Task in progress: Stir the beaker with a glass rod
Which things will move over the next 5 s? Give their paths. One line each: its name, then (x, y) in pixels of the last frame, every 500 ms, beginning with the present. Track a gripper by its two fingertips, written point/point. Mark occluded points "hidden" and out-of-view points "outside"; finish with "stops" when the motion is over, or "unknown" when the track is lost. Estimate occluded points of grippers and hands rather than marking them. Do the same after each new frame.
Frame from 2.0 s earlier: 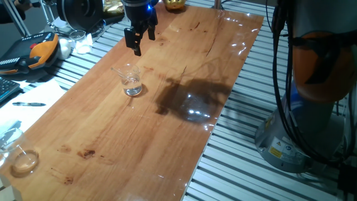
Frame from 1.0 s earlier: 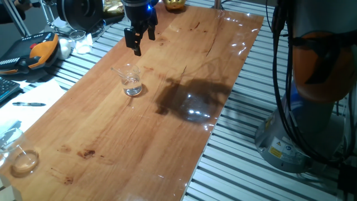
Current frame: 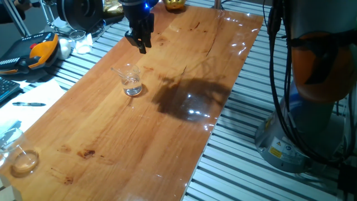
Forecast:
gripper: (143, 52)/(147, 47) (145, 49)/(145, 49) (144, 51)/(144, 51) (139, 55)/(139, 55) (134, 60)/(134, 60) (129, 63)/(129, 63) (126, 66)/(126, 66) (126, 66)/(126, 66) (126, 66)/(126, 66) (126, 65)/(126, 65) (123, 66)/(123, 66)

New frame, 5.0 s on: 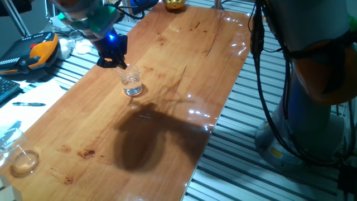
gripper: (123, 66)/(123, 66) (123, 65)/(123, 65) (124, 62)/(124, 62) (124, 63)/(124, 63) (120, 64)/(120, 64) (117, 65)/(117, 65) (113, 70)/(119, 62) (111, 74)/(119, 62) stops

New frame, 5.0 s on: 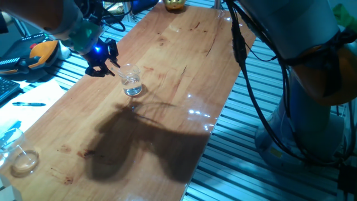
glass stirring rod: (125, 78) (125, 78) (125, 78) (125, 78) (125, 78) (125, 78) (125, 78) (126, 78) (126, 77) (126, 74) (127, 71)
gripper: (112, 73)/(116, 66) (111, 73)/(116, 66) (111, 72)/(115, 65) (111, 73)/(115, 66) (112, 72)/(116, 66) (112, 73)/(117, 66) (114, 71)/(115, 68) (114, 71)/(116, 68) (114, 68)/(116, 66) (117, 64)/(118, 62) (118, 61)/(120, 59)

